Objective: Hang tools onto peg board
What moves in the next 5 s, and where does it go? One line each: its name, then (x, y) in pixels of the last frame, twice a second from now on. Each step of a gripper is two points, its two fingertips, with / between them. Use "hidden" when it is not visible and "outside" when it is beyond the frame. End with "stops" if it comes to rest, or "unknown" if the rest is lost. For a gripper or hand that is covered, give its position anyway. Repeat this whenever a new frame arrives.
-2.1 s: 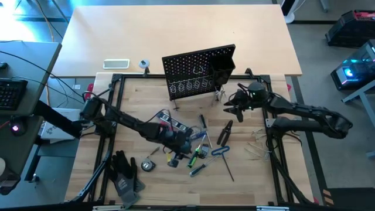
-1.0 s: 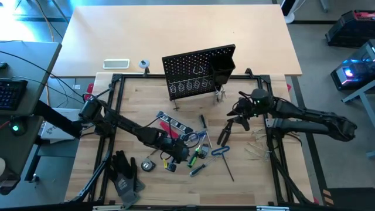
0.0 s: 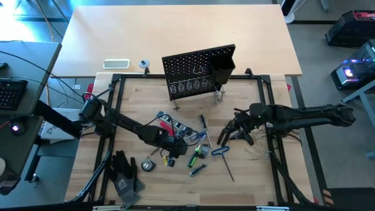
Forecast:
robot's left gripper: (185, 149)/(184, 153) (177, 137)/(176, 141) (166, 141)/(166, 146) (169, 143)/(168, 147) (171, 139)/(171, 143) (173, 139)/(173, 144) (175, 140)/(175, 145) (176, 131)/(177, 135) (182, 126)/(183, 130) (185, 125)/(186, 129) (184, 117)/(185, 127)
robot's right gripper: (228, 139)/(226, 134) (228, 146)/(225, 140) (225, 153)/(222, 147) (220, 155)/(218, 149) (212, 139)/(213, 134) (202, 130)/(205, 125) (200, 128)/(202, 124) (202, 131)/(203, 129) (198, 131)/(199, 128) (196, 127)/(196, 124) (195, 126)/(195, 123)

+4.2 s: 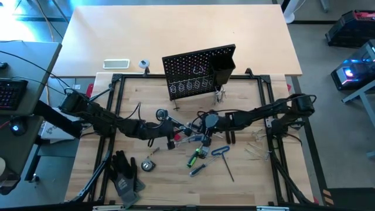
black and grey screwdriver: (203, 130) (201, 128) (198, 127) (196, 125) (195, 124) (193, 116) (192, 97) (194, 85) (197, 81) stops
robot's left gripper: (184, 126)/(185, 130) (184, 122)/(185, 128) (184, 113)/(184, 124) (192, 114)/(193, 125) (195, 116)/(195, 122) (194, 111)/(195, 117) (197, 91)/(198, 97) (198, 74)/(199, 80) (204, 77)/(204, 82) stops
robot's right gripper: (197, 130)/(198, 128) (197, 126)/(197, 123) (194, 126)/(194, 123) (193, 125)/(193, 122) (193, 123)/(193, 120) (197, 119)/(198, 113) (209, 123)/(211, 118) (214, 132)/(216, 127) stops

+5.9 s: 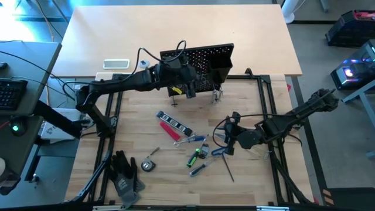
black and grey screwdriver: (203, 166) (203, 166) (203, 166) (203, 166) (203, 166) (203, 166) (203, 166) (203, 167) (203, 168) (201, 166) (198, 156)
robot's left gripper: (202, 69)/(204, 78) (196, 82)/(196, 92) (190, 125)/(189, 133) (192, 143)/(190, 149) (190, 152)/(188, 158) (187, 153)/(185, 158) (184, 156)/(182, 162) (184, 161)/(182, 167) (185, 160)/(182, 166) (186, 156)/(184, 162) (186, 135)/(186, 142)
robot's right gripper: (215, 133)/(216, 129) (215, 140)/(216, 134) (212, 144)/(212, 139) (211, 158)/(210, 153) (205, 170)/(202, 165) (208, 163)/(206, 157) (209, 161)/(206, 154) (204, 171)/(201, 166) (203, 171)/(202, 168) (201, 170)/(200, 168) (198, 157)/(197, 154)

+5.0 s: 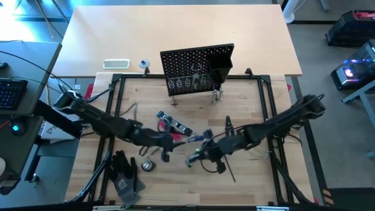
black and grey screwdriver: (198, 156) (199, 147) (197, 142) (196, 140) (195, 138) (193, 136) (191, 117) (189, 99) (187, 80) stops
robot's left gripper: (186, 135)/(186, 142) (187, 131)/(186, 140) (187, 132)/(186, 143) (194, 133)/(193, 146) (196, 131)/(195, 144) (197, 132)/(197, 140) (195, 124)/(196, 131) (189, 87)/(192, 93) (190, 73)/(193, 78) (191, 72)/(194, 77) (191, 70)/(194, 75)
robot's right gripper: (198, 157)/(197, 154) (200, 145)/(200, 142) (199, 139)/(199, 136) (196, 135)/(196, 132) (195, 133)/(195, 130) (195, 132)/(194, 129) (195, 124)/(196, 115) (199, 126)/(201, 117) (203, 135)/(205, 126) stops

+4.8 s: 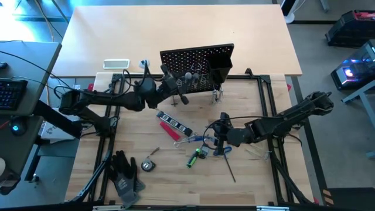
robot's left gripper: (191, 70)/(195, 75) (192, 69)/(195, 74) (192, 68)/(196, 72) (191, 67)/(194, 70) (190, 66)/(194, 71) (188, 69)/(193, 75) (183, 89)/(187, 95) (182, 123)/(183, 130) (180, 130)/(181, 137) (185, 137)/(185, 143) (189, 140)/(188, 147)
robot's right gripper: (204, 136)/(206, 127) (204, 137)/(206, 129) (205, 138)/(206, 129) (205, 138)/(206, 130) (205, 140)/(206, 131) (205, 140)/(207, 131) (208, 142)/(208, 133) (205, 144)/(205, 136) (200, 141)/(199, 134) (200, 141)/(200, 137) (202, 143)/(201, 140)

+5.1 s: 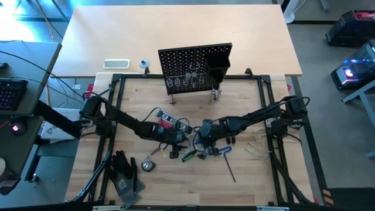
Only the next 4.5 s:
blue screwdriver: (192, 138) (192, 138) (193, 138) (202, 137) (203, 136) (202, 133) (201, 129) (199, 129) stops
robot's left gripper: (188, 140)/(188, 147) (188, 141)/(188, 144) (190, 140)/(190, 140) (199, 138)/(199, 138) (203, 137)/(203, 137) (204, 134)/(204, 134) (205, 130)/(205, 130) stops
robot's right gripper: (201, 143)/(200, 140) (200, 142)/(199, 139) (202, 143)/(201, 138) (210, 136)/(210, 130) (219, 131)/(218, 125) (233, 129)/(231, 123) (219, 128)/(218, 122) (207, 128)/(206, 120) (207, 132)/(206, 123) (204, 131)/(202, 123)

